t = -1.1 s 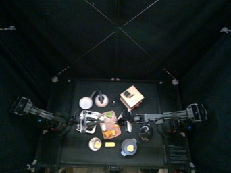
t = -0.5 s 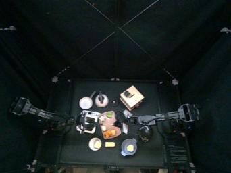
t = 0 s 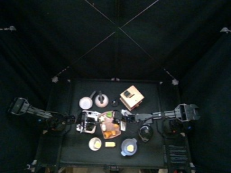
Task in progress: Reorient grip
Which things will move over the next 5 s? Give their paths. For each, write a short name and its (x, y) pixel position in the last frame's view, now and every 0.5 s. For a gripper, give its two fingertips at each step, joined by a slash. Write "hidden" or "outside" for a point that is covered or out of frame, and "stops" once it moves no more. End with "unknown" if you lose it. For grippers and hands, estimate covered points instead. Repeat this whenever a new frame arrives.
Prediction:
thin metal utensil: (104, 122) (104, 119) (105, 114) (104, 115) (102, 121) (102, 122) (102, 122) stops
robot's left gripper: (97, 122)/(97, 126) (98, 119)/(98, 124) (100, 115)/(100, 120) (96, 121)/(96, 125) (94, 124)/(94, 128) (93, 125)/(93, 130) (93, 127)/(92, 131) (93, 124)/(92, 132) (96, 124)/(94, 132) (92, 115)/(93, 123) (92, 118)/(93, 127)
robot's right gripper: (112, 121)/(112, 120) (111, 117)/(111, 116) (110, 114)/(110, 114) (111, 115)/(111, 115) (109, 120)/(109, 119) (109, 122)/(109, 121) (108, 121)/(108, 120) (109, 124)/(109, 123) stops

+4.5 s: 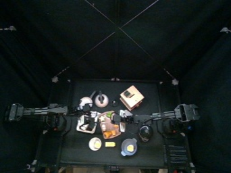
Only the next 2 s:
robot's left gripper: (92, 115)/(93, 123) (92, 118)/(93, 127) (94, 121)/(94, 130) stops

